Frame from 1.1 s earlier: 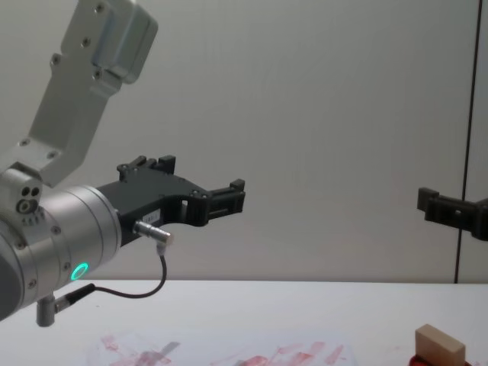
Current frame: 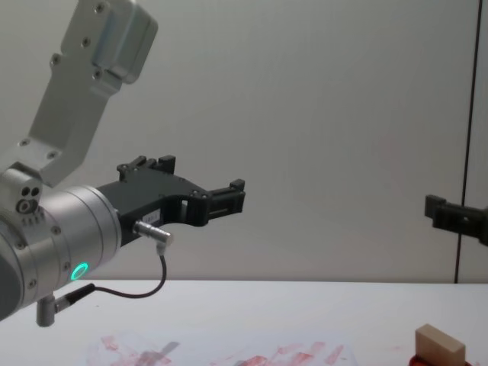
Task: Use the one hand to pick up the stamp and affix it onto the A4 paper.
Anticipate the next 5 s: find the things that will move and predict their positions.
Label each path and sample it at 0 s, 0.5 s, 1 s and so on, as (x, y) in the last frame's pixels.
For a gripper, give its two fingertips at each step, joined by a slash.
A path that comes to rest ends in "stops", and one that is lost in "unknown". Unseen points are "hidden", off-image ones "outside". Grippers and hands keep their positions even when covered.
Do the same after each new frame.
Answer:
wooden block stamp: (440, 348) (440, 348) (440, 348) (440, 348) (440, 348) (440, 348) (440, 347) (420, 333) (387, 310) (360, 326) (341, 356)
robot's right gripper: (435, 187)/outside (459, 224)/outside (458, 266)/outside (437, 299)/outside (419, 319)/(473, 294) (409, 329)/(454, 307) (416, 329)/(438, 318) (414, 311)/(426, 305) (371, 283)/(383, 276) (335, 301)/(346, 293) (322, 335)/(333, 326)

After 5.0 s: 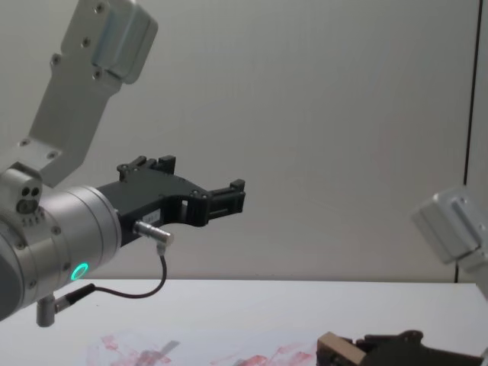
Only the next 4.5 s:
wooden block stamp: (341, 356) (339, 364) (339, 364) (347, 355) (386, 296) (419, 301) (440, 323) (445, 333) (438, 339) (435, 348)
robot's right gripper: (322, 335)/(333, 326) (321, 357)/(333, 348) outside/(332, 358) (329, 327)/(341, 319) (371, 262)/(384, 256) (403, 279)/(416, 273) (424, 308)/(437, 302) (429, 309)/(441, 303) (420, 318)/(433, 312) (406, 327)/(437, 311)

